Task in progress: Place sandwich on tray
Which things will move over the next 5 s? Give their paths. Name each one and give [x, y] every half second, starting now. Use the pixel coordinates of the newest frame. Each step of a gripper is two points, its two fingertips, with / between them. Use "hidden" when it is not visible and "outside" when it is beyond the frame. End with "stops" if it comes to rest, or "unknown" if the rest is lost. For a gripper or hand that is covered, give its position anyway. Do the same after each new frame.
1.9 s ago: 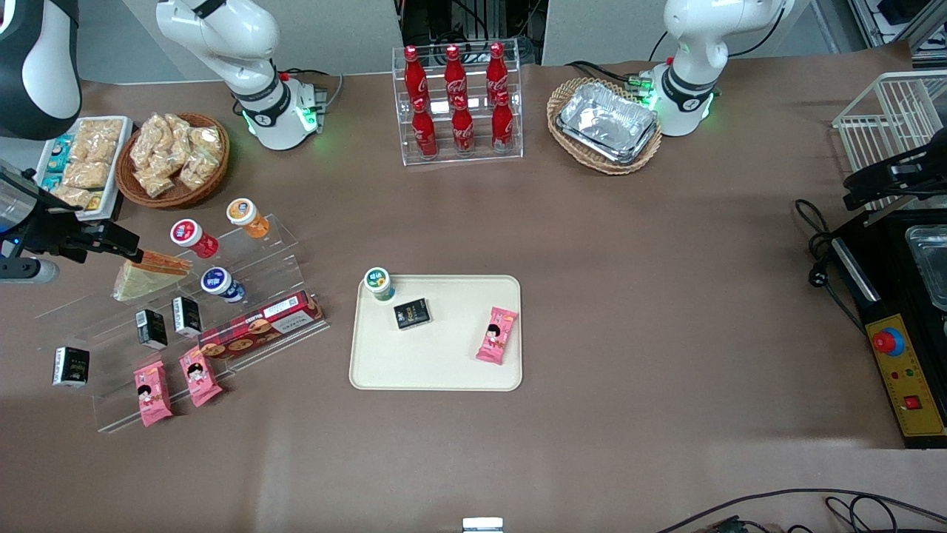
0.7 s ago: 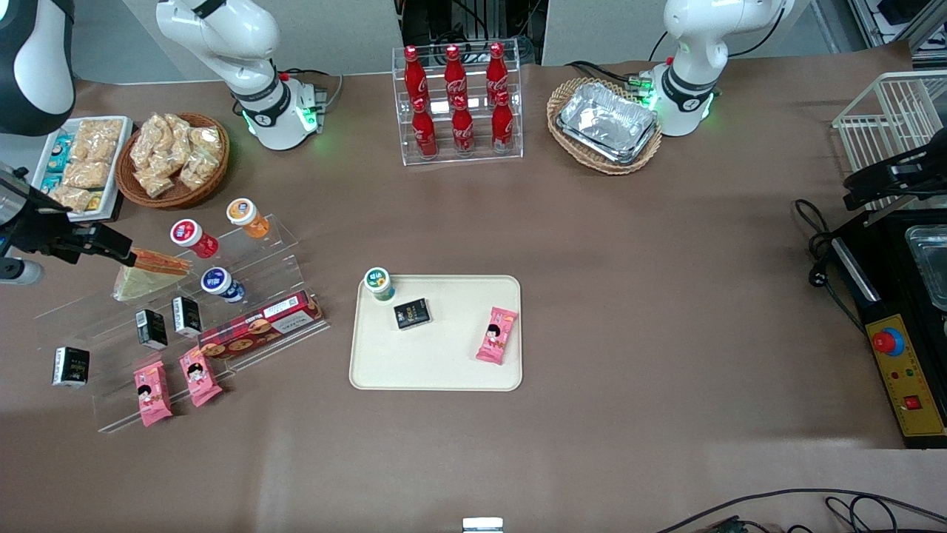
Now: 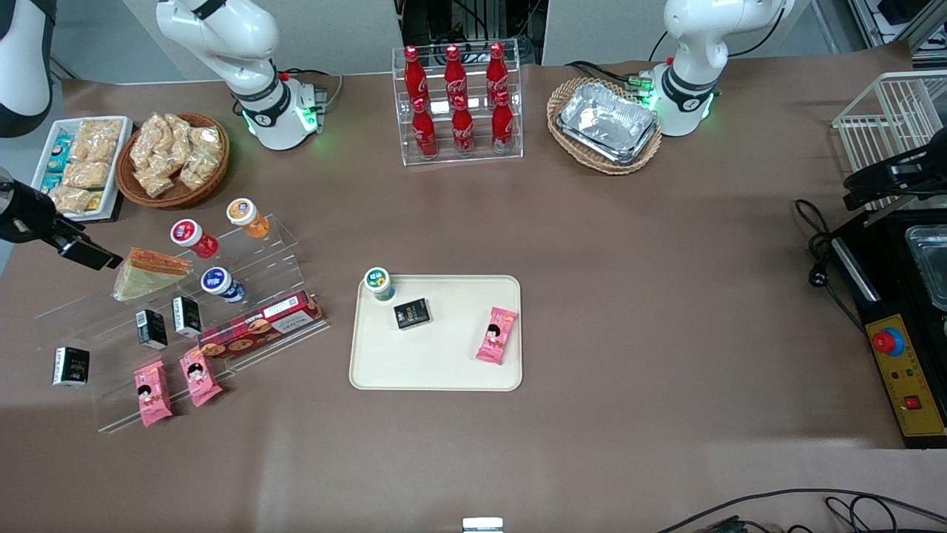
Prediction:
wrapped triangular sandwich: [149, 274] [149, 274] [149, 274] [149, 274] [149, 274] [149, 274] [149, 274] [149, 274] [141, 274] [100, 262] [180, 264]
gripper: [85, 234]/[120, 262] [82, 219]/[98, 262] [82, 208]/[90, 254] [108, 204]/[108, 250] [126, 224]/[122, 266] [137, 234]/[133, 275] [143, 248]/[138, 287] [149, 254]/[146, 286] [143, 265]/[143, 278] [89, 250]/[89, 262] [137, 248]/[137, 260]

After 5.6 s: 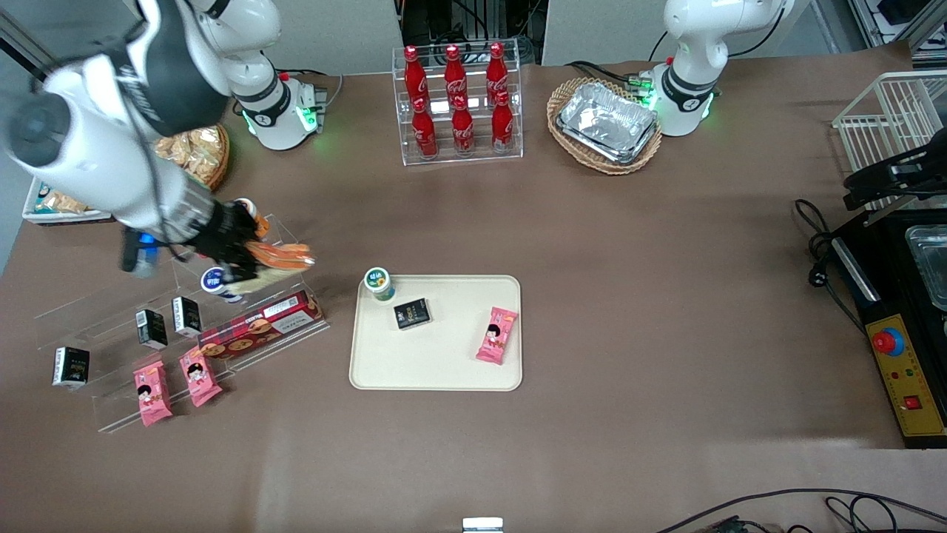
wrapped triangular sandwich: [271, 265] [340, 296] [402, 327] [425, 348] [427, 359] [425, 362] stops
gripper: [268, 258]/[267, 268] [346, 294]/[344, 305] [396, 324]/[394, 334] [426, 347]/[424, 356] [430, 358]/[428, 366] [428, 362]/[426, 370] [428, 353]/[422, 380] [425, 353]/[414, 393] [388, 339]/[382, 384] [298, 323]/[312, 368] [196, 317]/[233, 343]

